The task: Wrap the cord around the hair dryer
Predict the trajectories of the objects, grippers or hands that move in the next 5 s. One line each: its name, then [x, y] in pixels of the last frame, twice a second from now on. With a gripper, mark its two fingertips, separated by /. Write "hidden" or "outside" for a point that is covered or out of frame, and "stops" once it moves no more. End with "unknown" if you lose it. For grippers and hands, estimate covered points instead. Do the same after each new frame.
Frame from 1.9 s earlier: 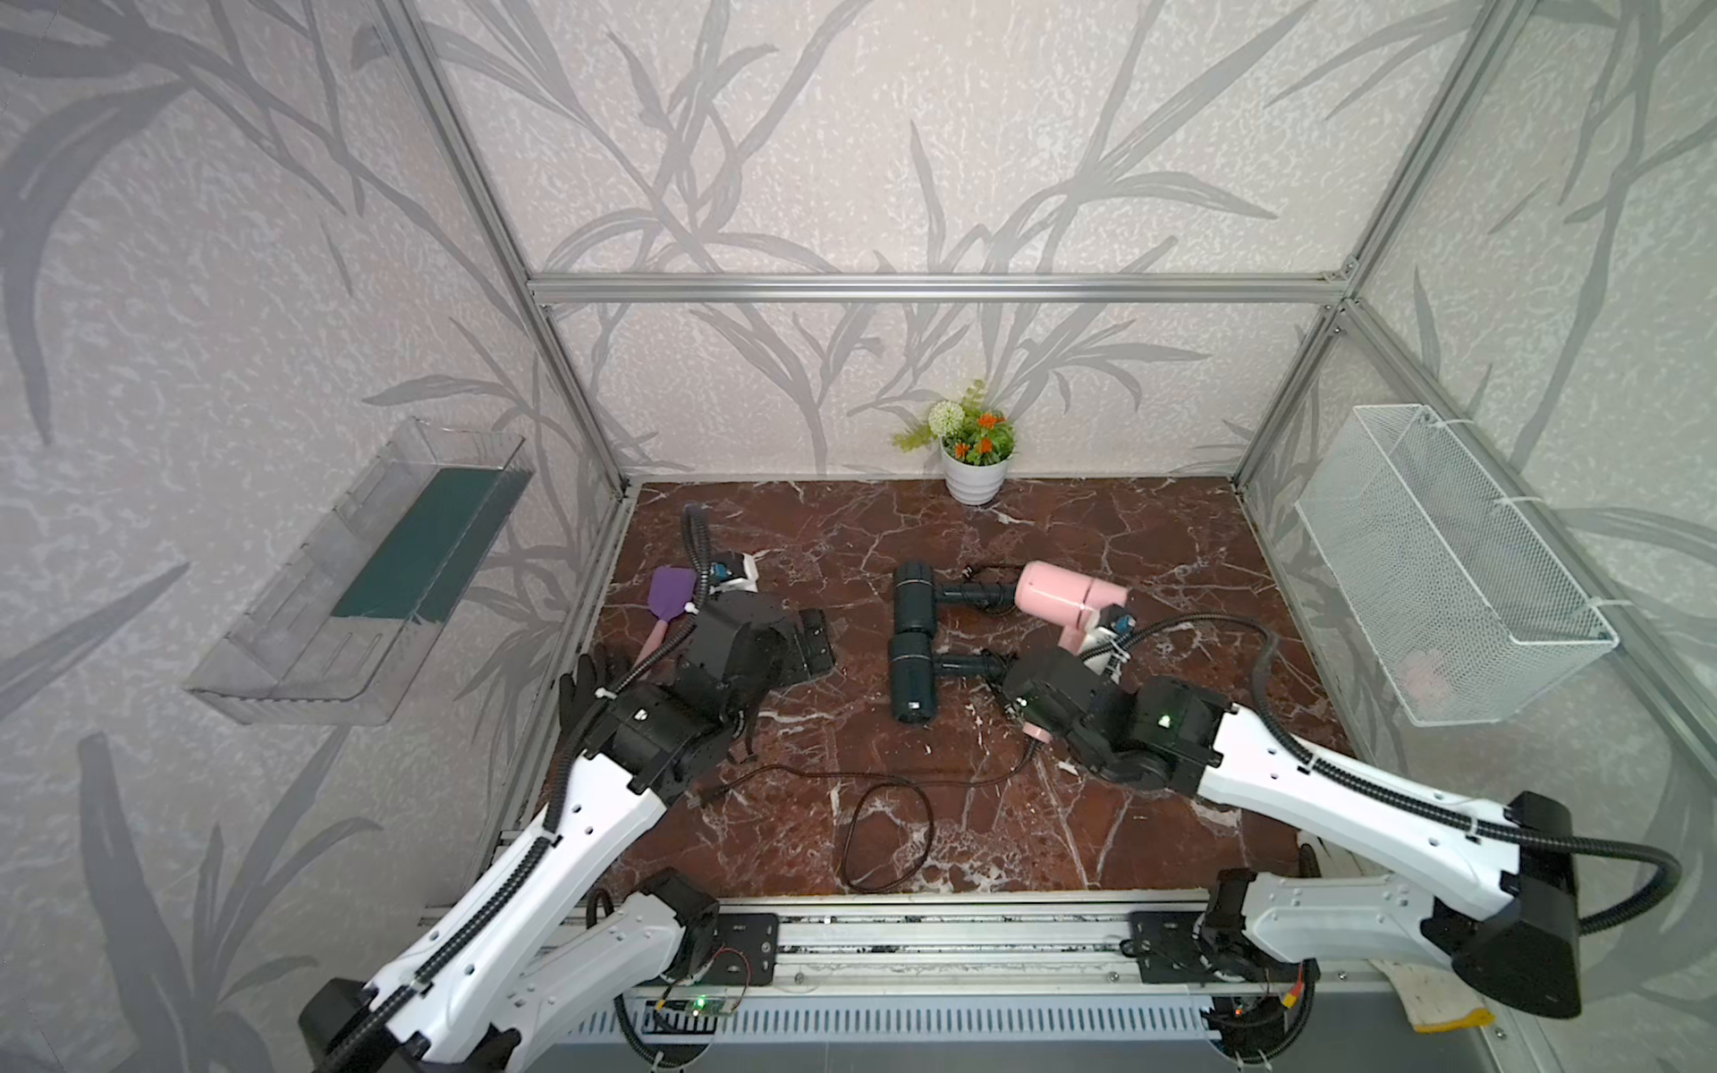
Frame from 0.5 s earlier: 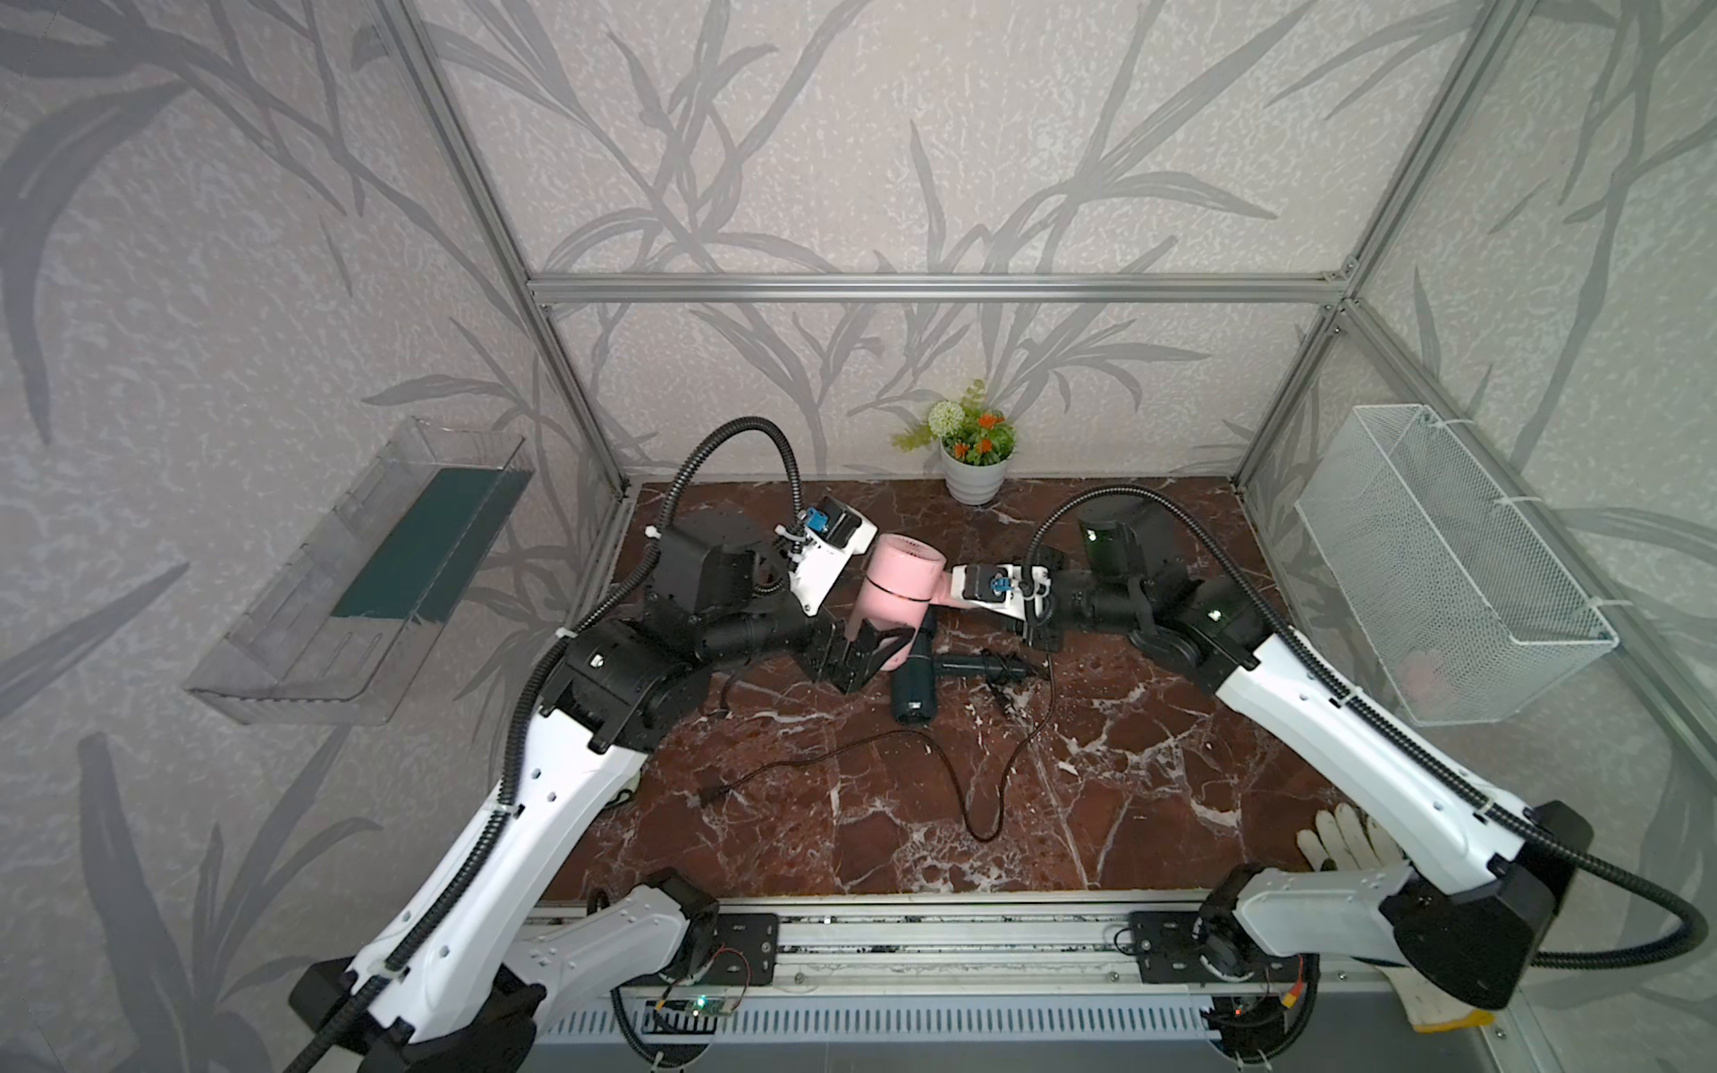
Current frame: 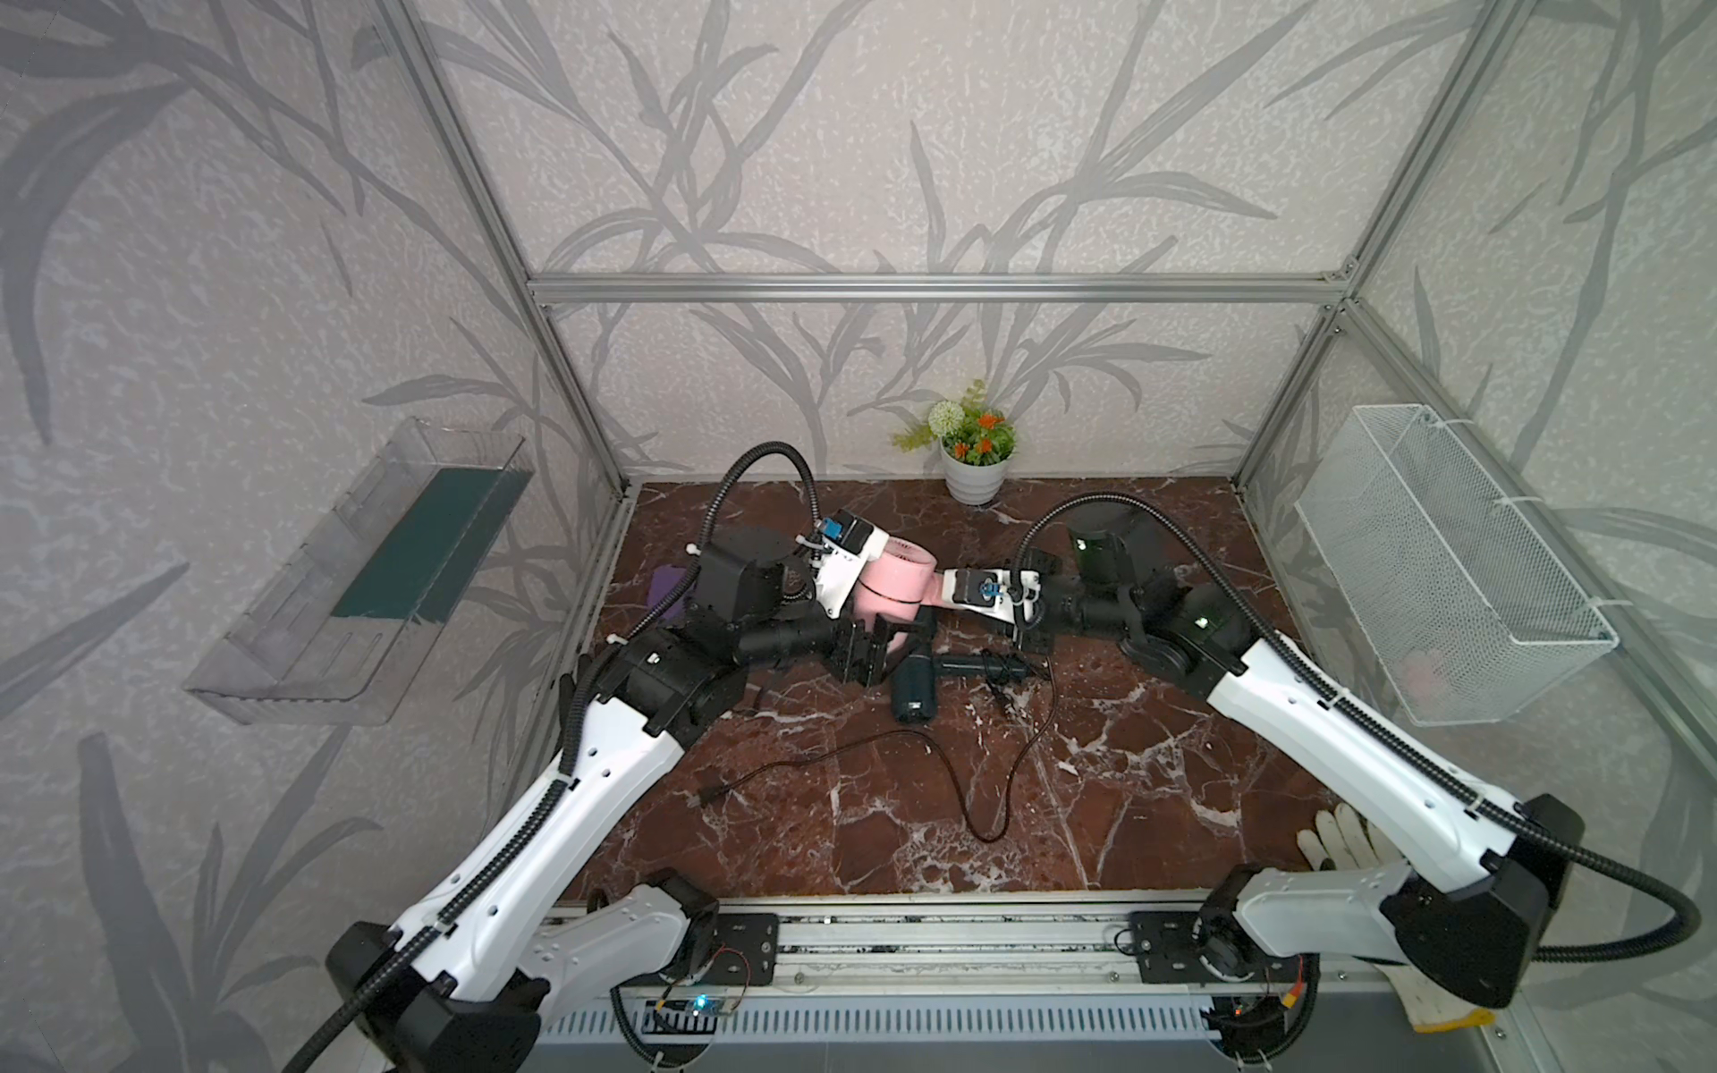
pink hair dryer: [909, 590] [907, 590] [870, 534] [834, 478] [849, 494] [876, 528] [904, 562] [891, 558] [874, 531] [875, 505] [888, 512]
black power cord: [928, 759] [928, 759] [917, 707] [906, 654] [951, 637] [1009, 629] [1067, 621] [1069, 626] [1067, 614] [1070, 593] [1062, 601]
left gripper: [901, 644]/[883, 614] [901, 638]/[883, 609] [882, 581]/[862, 558] [862, 524]/[841, 507] [874, 543]/[855, 525] [892, 582]/[877, 561] [911, 620]/[900, 596] [903, 611]/[890, 590] [893, 576]/[878, 559] [897, 543]/[879, 530] [907, 547]/[891, 534]
right gripper: [942, 598]/[942, 577] [939, 598]/[939, 577] [945, 630]/[952, 611] [951, 662]/[966, 645] [971, 654]/[983, 638] [994, 637]/[1001, 621] [1017, 620]/[1019, 604] [971, 642]/[971, 625] [958, 642]/[960, 627] [977, 612]/[982, 599] [931, 606]/[936, 593]

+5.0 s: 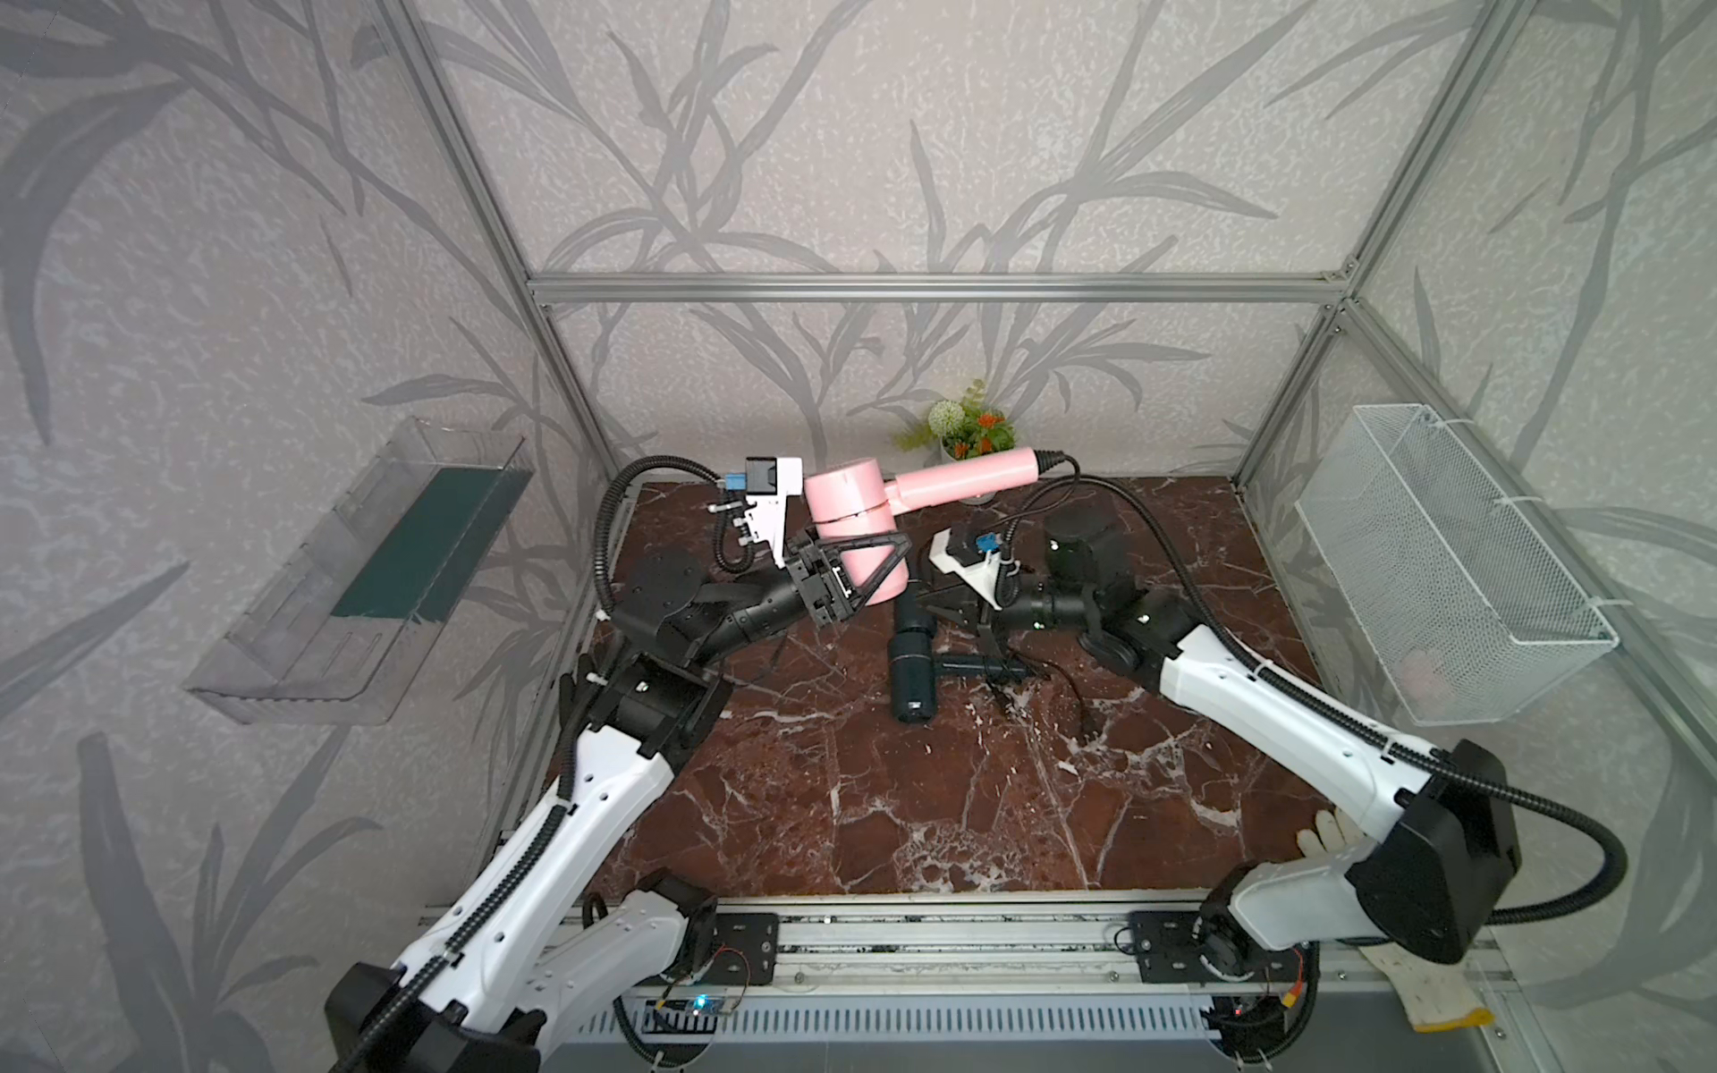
pink hair dryer: [888, 512] [885, 528] [883, 545] [894, 575] [905, 605] [906, 587] [900, 537] [893, 499] [885, 480] [876, 466] [872, 458]
black power cord: [1062, 601] [1045, 606] [1027, 612] [1045, 623] [1063, 634] [1065, 627] [1057, 607] [1053, 590] [1052, 570] [1047, 552] [1046, 546]
left gripper: [907, 547]/[891, 534] [901, 567]/[887, 550] [896, 587]/[883, 566] [901, 621]/[889, 600] [905, 655]/[896, 633] [908, 638]/[899, 617] [909, 588]/[899, 568] [911, 546]/[897, 530] [908, 524]/[892, 511] [902, 511]/[886, 498] [899, 501]/[883, 490]
right gripper: [931, 606]/[936, 593] [947, 640]/[950, 625] [963, 673]/[963, 657] [995, 635]/[997, 620] [1028, 597]/[1030, 583] [1050, 597]/[1063, 571] [1066, 623]/[1094, 575] [1056, 632]/[1096, 585] [1001, 620]/[1036, 587] [975, 611]/[1003, 580] [977, 598]/[994, 584]

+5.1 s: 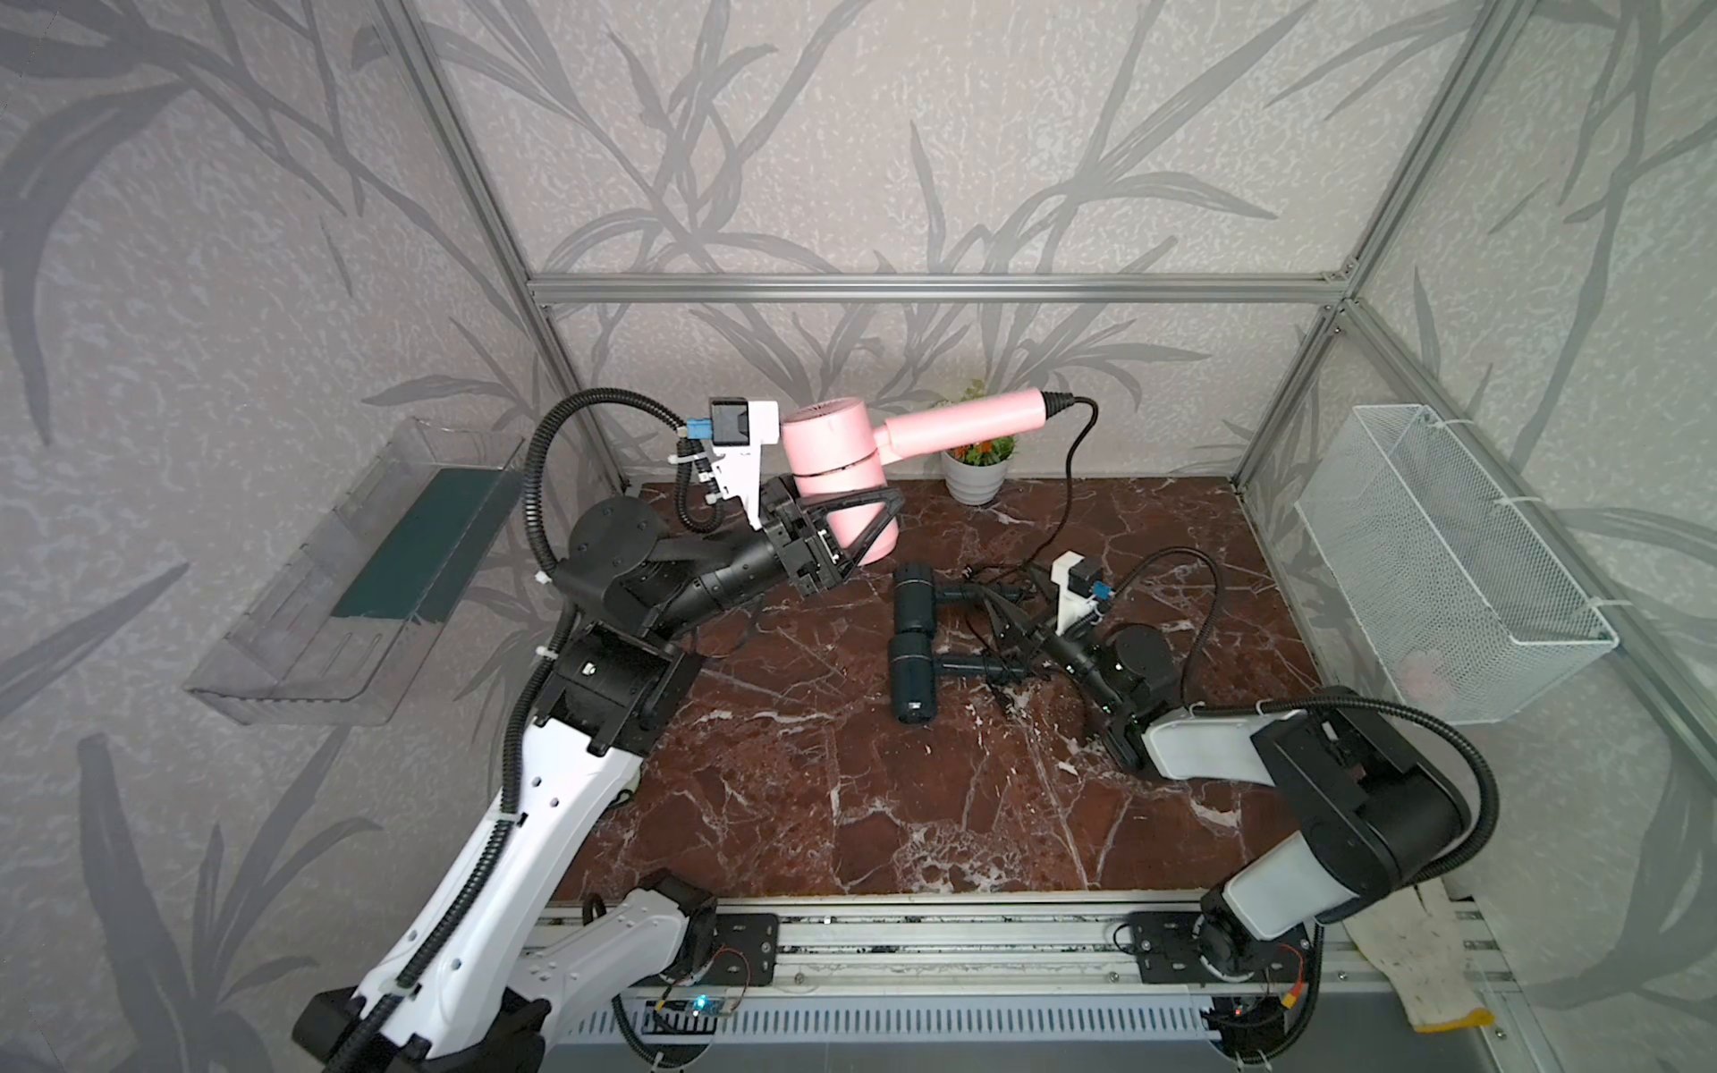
pink hair dryer: [872, 456] [869, 443] [891, 501] [913, 560] [922, 592] [921, 548] [914, 483] [871, 446] [893, 479] [932, 527] [956, 561]
black power cord: [1046, 545] [1014, 520] [1060, 552] [1107, 584] [1121, 619] [1068, 599] [1053, 563] [1024, 547] [1038, 537] [1065, 528] [1074, 527]
left gripper: [899, 499]/[883, 488] [899, 483]/[883, 472] [907, 546]/[894, 532] [915, 609]/[905, 592] [919, 642]/[911, 623] [929, 590]/[919, 571] [931, 519]/[916, 507] [897, 472]/[878, 464] [910, 508]/[896, 495] [938, 562]/[929, 543] [957, 600]/[951, 576]
right gripper: [976, 596]/[990, 585] [923, 657]/[934, 638] [976, 608]/[982, 591] [1028, 558]/[1031, 544] [1047, 538]/[1047, 525] [970, 602]/[970, 586] [938, 698]/[942, 682] [951, 678]/[958, 664] [987, 606]/[995, 593] [1028, 529]/[1036, 517] [1037, 479]/[1045, 467]

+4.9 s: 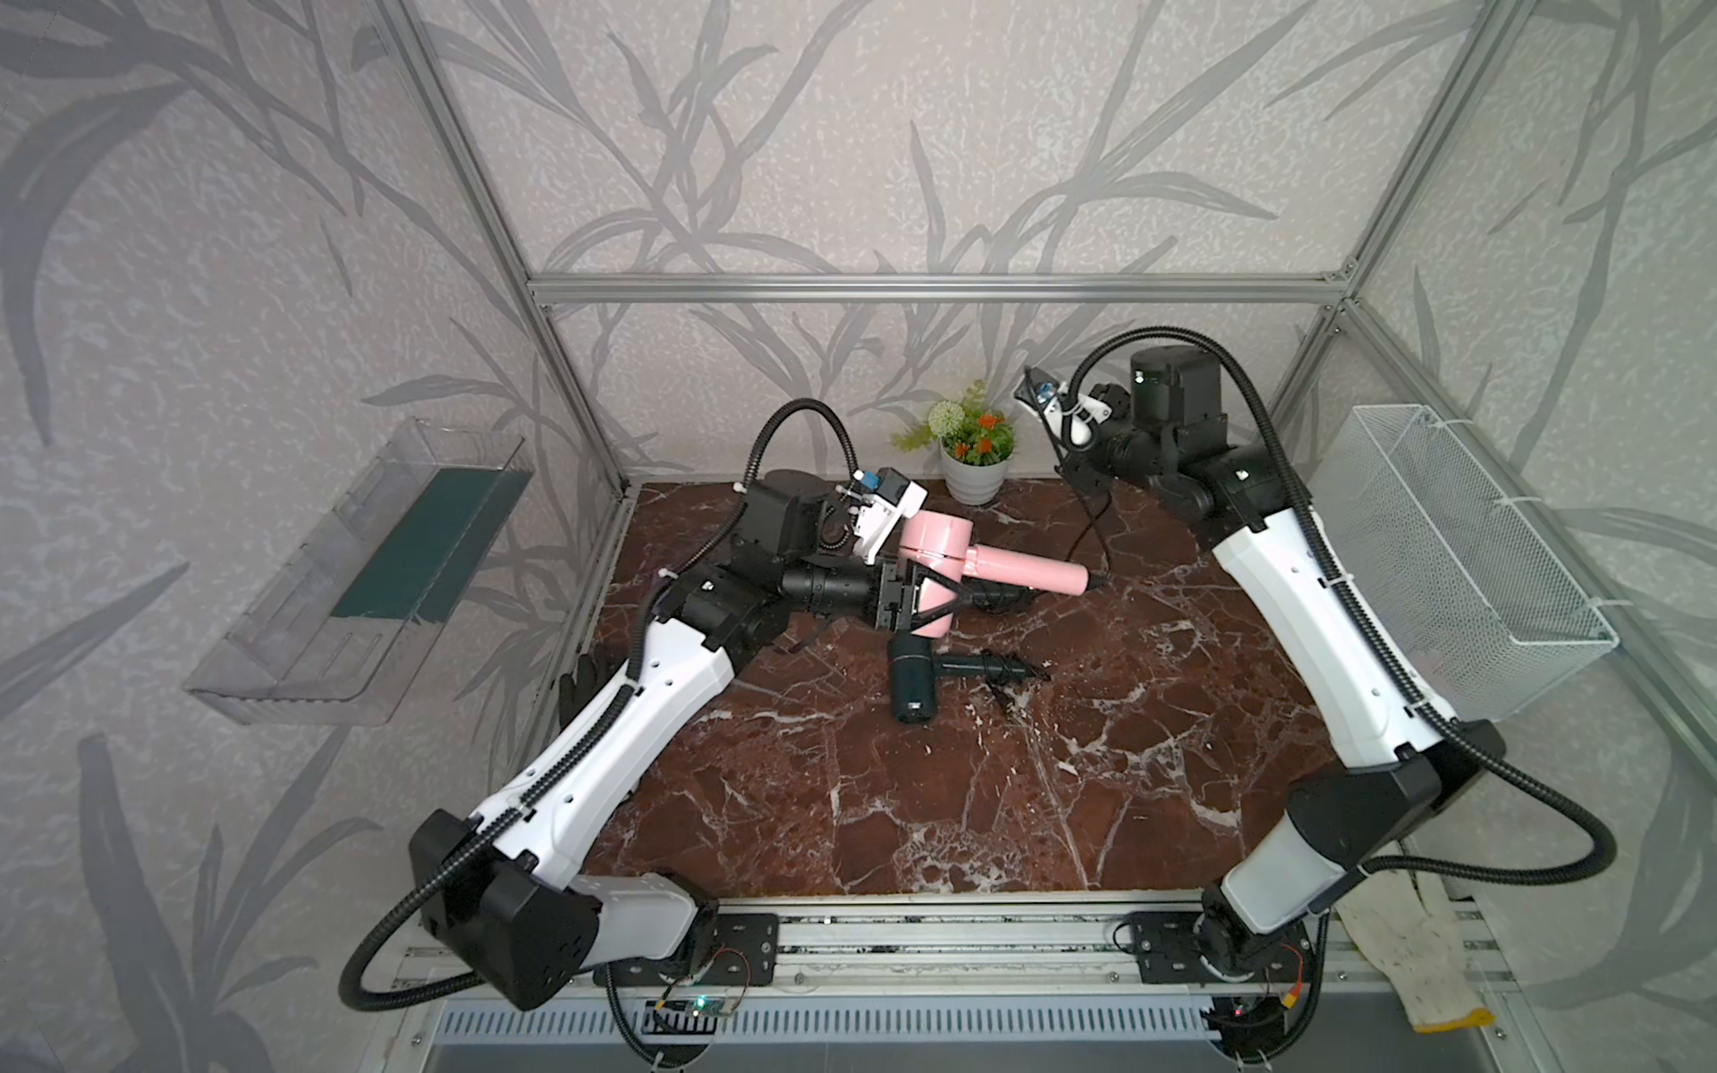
pink hair dryer: [963, 566] [928, 542] [891, 496] [888, 464] [883, 483] [881, 473] [878, 481] [884, 466] [880, 436] [902, 474] [947, 553]
black power cord: [1087, 520] [1022, 553] [1011, 566] [1033, 571] [1049, 577] [1045, 579] [1045, 587] [1040, 582] [1026, 569] [1031, 582] [1049, 609]
left gripper: [960, 606]/[955, 582] [942, 574]/[934, 553] [907, 518]/[893, 502] [901, 477]/[885, 467] [896, 502]/[880, 491] [896, 492]/[878, 483] [893, 499]/[877, 488] [899, 484]/[882, 473] [896, 452]/[876, 444] [917, 491]/[899, 481] [960, 577]/[950, 558]
right gripper: [1060, 467]/[1068, 456] [947, 526]/[955, 512] [936, 604]/[944, 590] [995, 606]/[1003, 596] [1014, 536]/[1030, 520] [1043, 592]/[1068, 561] [1059, 601]/[1095, 561] [1033, 620]/[1059, 595] [1000, 645]/[1014, 631] [1007, 630]/[1017, 617] [1036, 598]/[1041, 585]

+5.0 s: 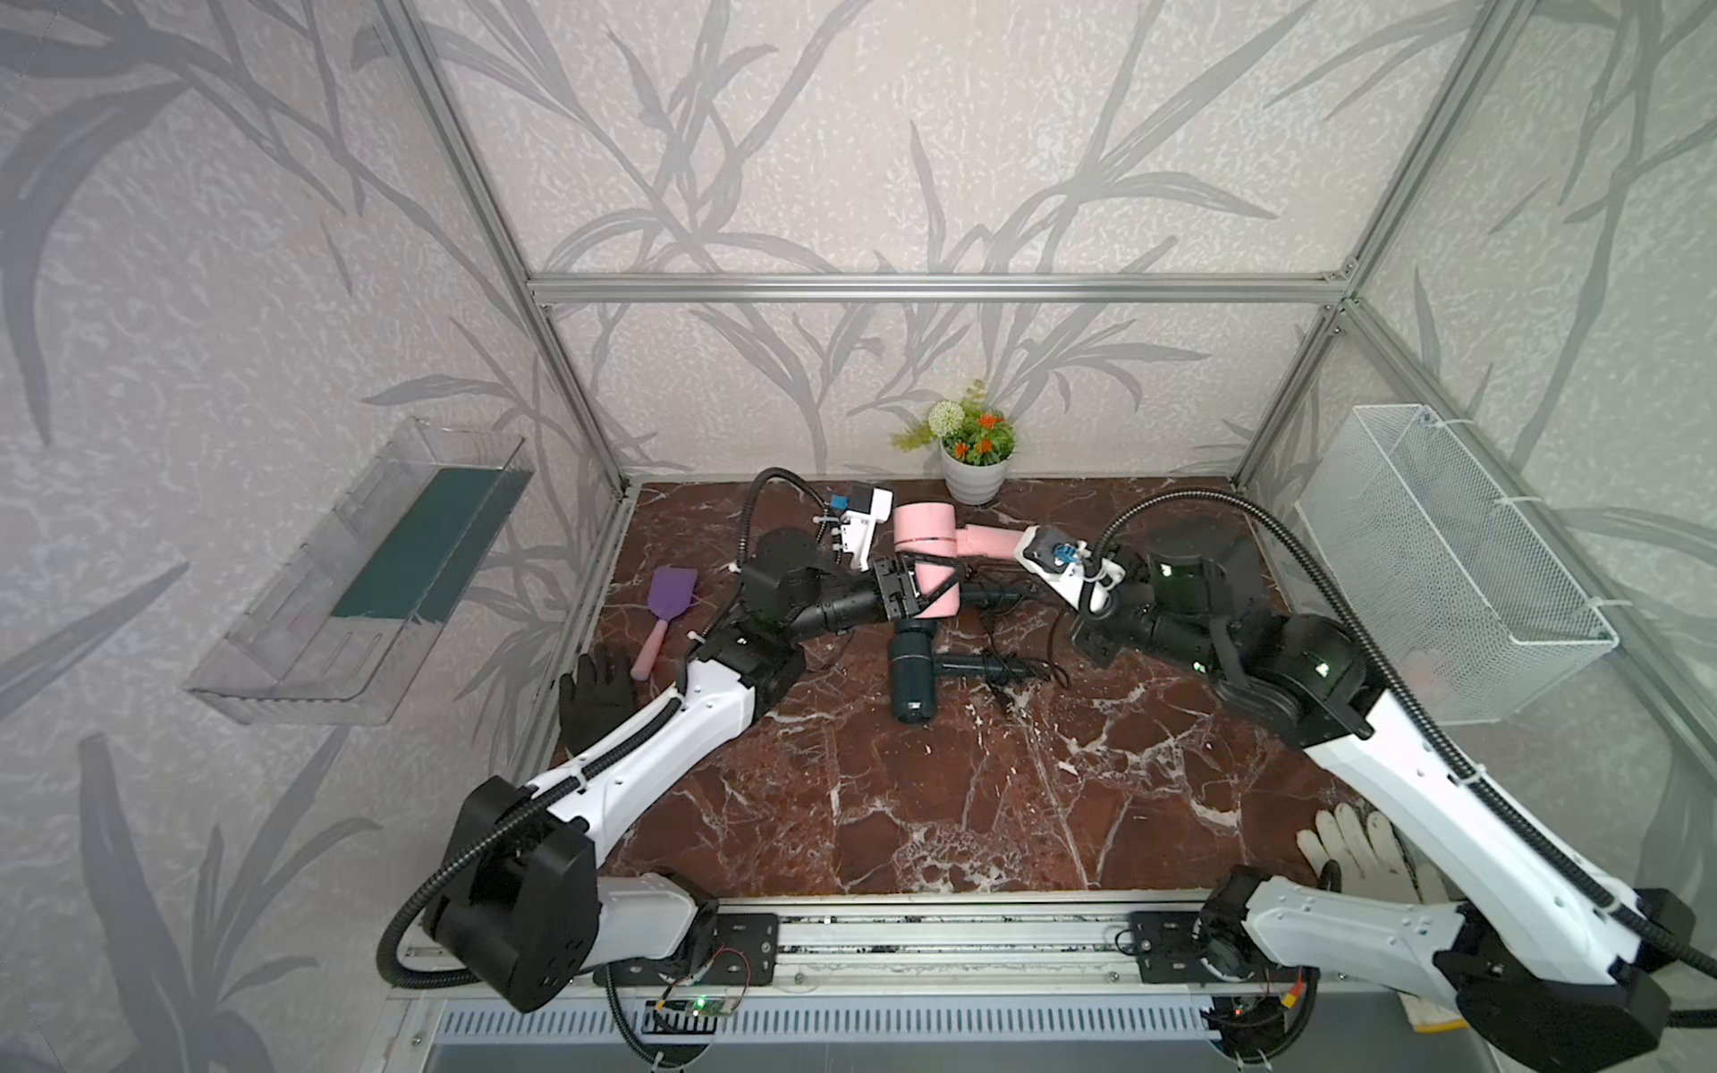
pink hair dryer: [947, 553] [932, 553] [922, 548] [920, 530] [925, 523] [934, 527] [943, 530] [955, 526] [939, 491] [936, 536] [935, 550]
black power cord: [1049, 609] [1045, 578] [1060, 601] [1058, 611] [1051, 602] [1054, 604] [1056, 606] [1054, 612] [1054, 585] [1046, 641] [1045, 645]
left gripper: [960, 577]/[950, 558] [939, 581]/[929, 564] [928, 576]/[915, 561] [926, 554]/[911, 542] [928, 544]/[912, 532] [932, 546]/[917, 534] [936, 549]/[922, 536] [944, 545]/[931, 531] [934, 512]/[918, 502] [942, 571]/[928, 553] [936, 583]/[924, 566]
right gripper: [1036, 598]/[1041, 585] [1060, 577]/[1066, 564] [1075, 569]/[1081, 555] [1069, 569]/[1076, 555] [1067, 564]/[1076, 550] [1075, 555]/[1084, 540] [1082, 546]/[1093, 530] [1052, 558]/[1062, 545] [1020, 601]/[1030, 587] [1046, 612]/[1052, 598] [1049, 605]/[1054, 591]

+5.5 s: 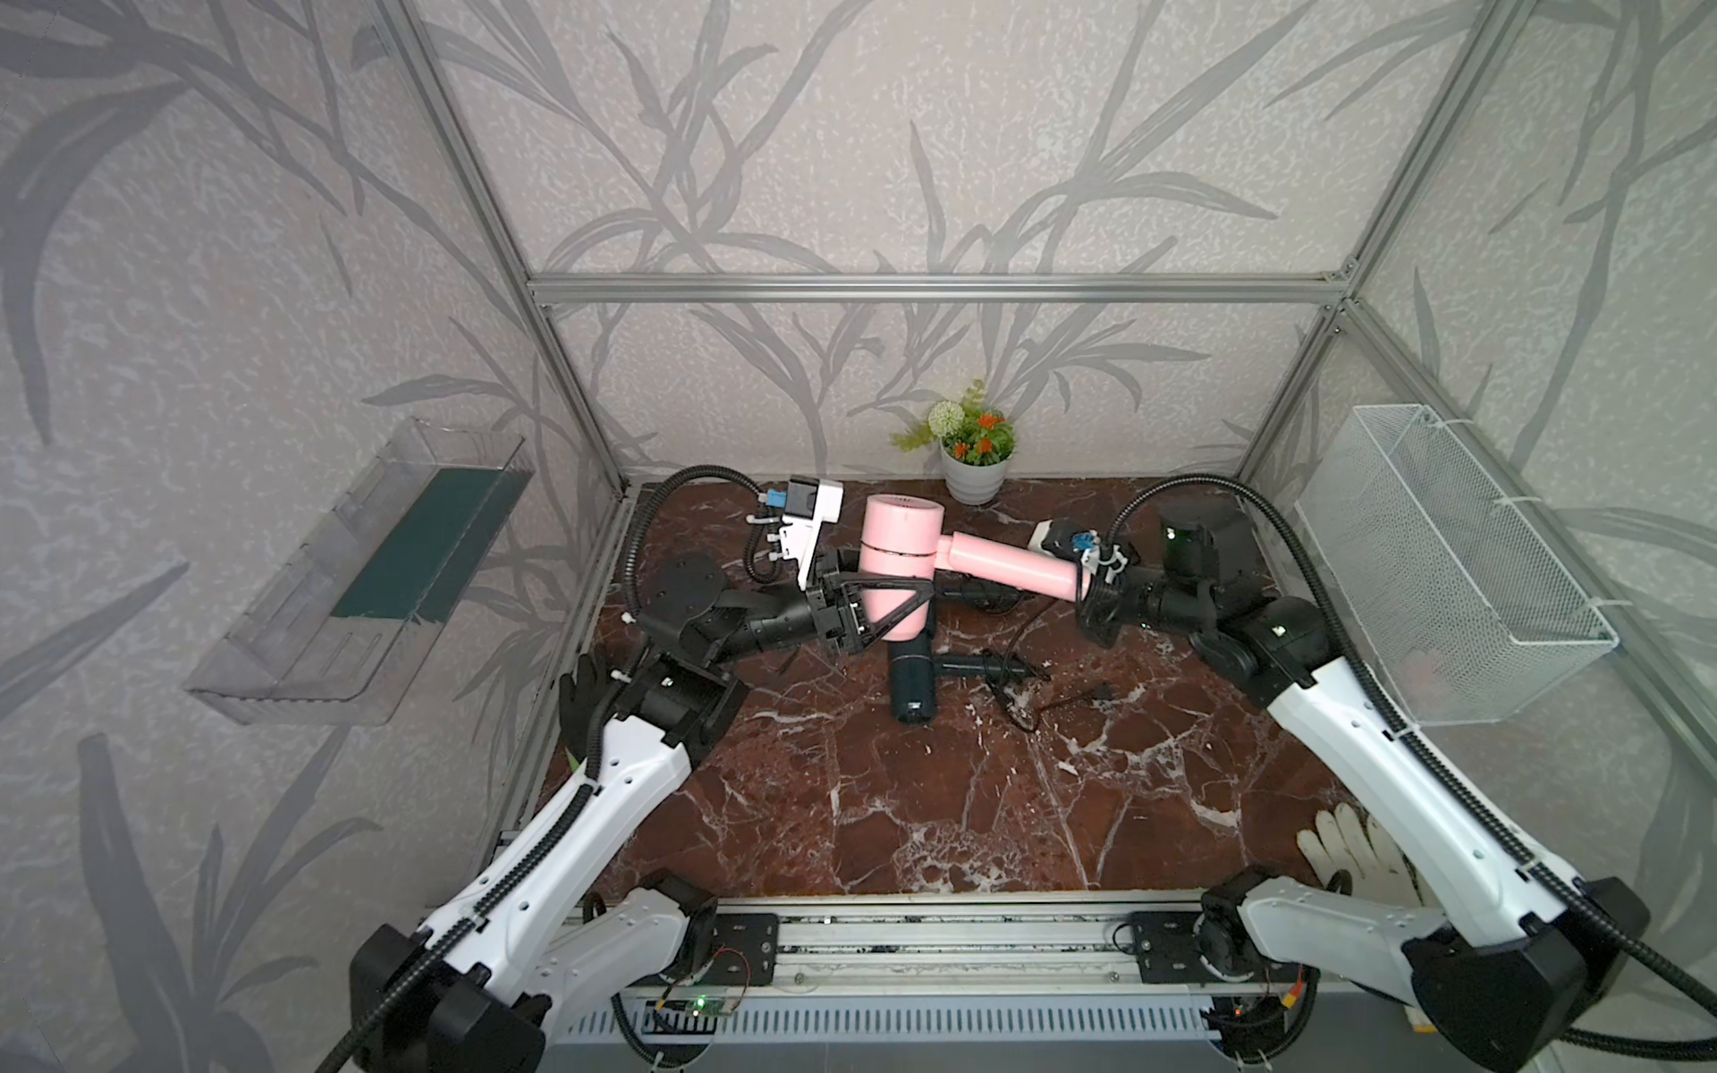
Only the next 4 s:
pink hair dryer: [934, 563] [888, 518] [872, 515] [910, 580] [927, 600] [902, 550] [892, 527] [904, 539] [915, 550]
black power cord: [1044, 649] [1027, 636] [1038, 638] [1048, 646] [1066, 664] [1053, 623] [1040, 594] stops
left gripper: [931, 596]/[920, 579] [899, 542]/[880, 534] [891, 542]/[872, 534] [912, 617]/[899, 601] [925, 637]/[913, 620] [906, 584]/[892, 568] [896, 558]/[882, 542] [905, 568]/[891, 552] [913, 577]/[900, 561]
right gripper: [1052, 598]/[1057, 585] [993, 614]/[1001, 601] [1011, 614]/[1017, 601] [1032, 587]/[1036, 574] [1051, 585]/[1053, 571] [1030, 611]/[1031, 594] [1010, 610]/[1010, 591] [1007, 584]/[1007, 566] [1004, 558]/[1004, 541]

